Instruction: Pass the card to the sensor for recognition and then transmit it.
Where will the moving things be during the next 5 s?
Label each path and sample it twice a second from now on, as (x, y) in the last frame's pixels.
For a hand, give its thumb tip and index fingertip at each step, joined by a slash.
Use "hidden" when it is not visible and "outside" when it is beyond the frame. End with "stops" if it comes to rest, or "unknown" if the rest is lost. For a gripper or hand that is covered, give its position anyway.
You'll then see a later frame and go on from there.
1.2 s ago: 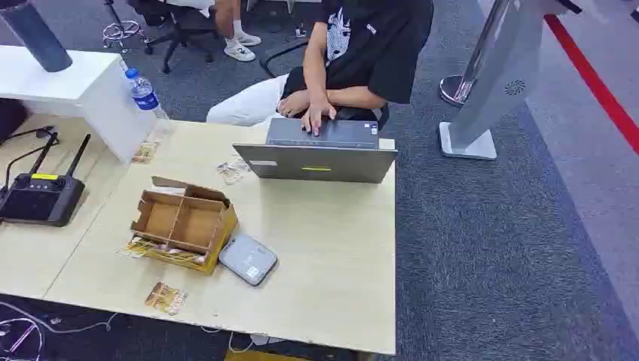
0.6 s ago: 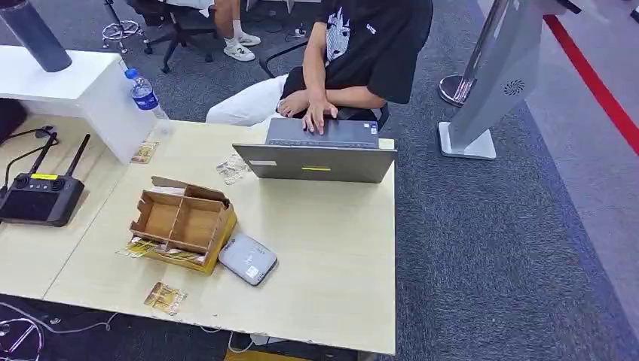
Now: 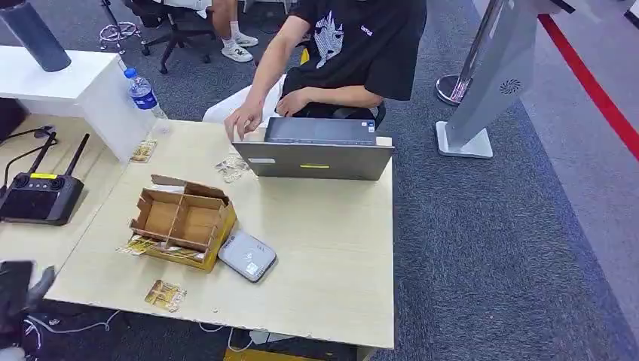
pale printed card: (236, 167) (221, 182) (193, 211) (190, 219) (200, 230) (220, 244) (219, 235) (192, 201) (178, 175) (208, 169) (234, 167)
robot hand: (51, 269)/(8, 249) (143, 236)/(102, 182) (194, 239)/(181, 180) (189, 231)/(185, 205) (200, 235)/(199, 222) (221, 248)/(220, 234) (220, 238)/(218, 224) (192, 205)/(190, 193) (179, 190)/(175, 173) (197, 245)/(194, 203) (201, 299)/(205, 241)
human hand on the left: (250, 130)/(241, 139) (225, 169)/(213, 181) (210, 190)/(197, 200) (195, 205)/(199, 208) (232, 182)/(240, 186) (303, 134)/(306, 144) (308, 123)/(307, 133) (238, 150)/(231, 155) (190, 164)/(175, 169) (253, 136)/(240, 150) (331, 110)/(327, 128)

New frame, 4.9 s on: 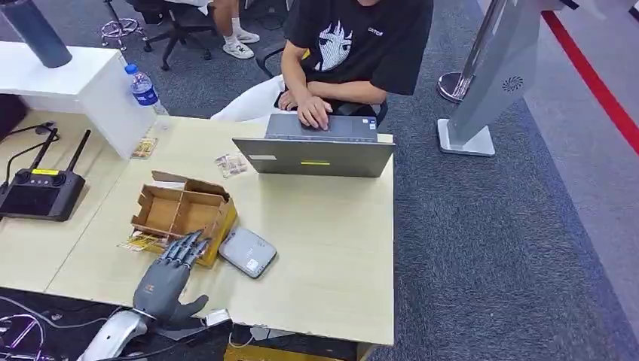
yellow printed card: (138, 241) (138, 241) (138, 241) (138, 241) (137, 242) (151, 244) (144, 222) (133, 207) (135, 208) (142, 207) (152, 188)
divided cardboard box: (185, 219) (185, 219) (185, 219) (185, 219) (184, 220) (181, 229) (178, 233) stops
robot hand: (206, 297)/(209, 239) (191, 293)/(194, 236) (182, 283)/(182, 227) (176, 276)/(174, 221) (177, 266)/(174, 226) (165, 248)/(167, 235) (138, 217)/(143, 204) (124, 200)/(130, 186) (125, 201)/(131, 186) (128, 203)/(134, 191) (131, 201)/(136, 190)
human hand on the left: (330, 110)/(326, 129) (332, 110)/(328, 128) (332, 110)/(327, 128) (332, 109)/(326, 127) (332, 108)/(326, 126) (332, 108)/(326, 127) (333, 108)/(327, 127) (256, 130)/(241, 140) (162, 167)/(144, 169) (145, 194)/(134, 190) (150, 183)/(138, 180)

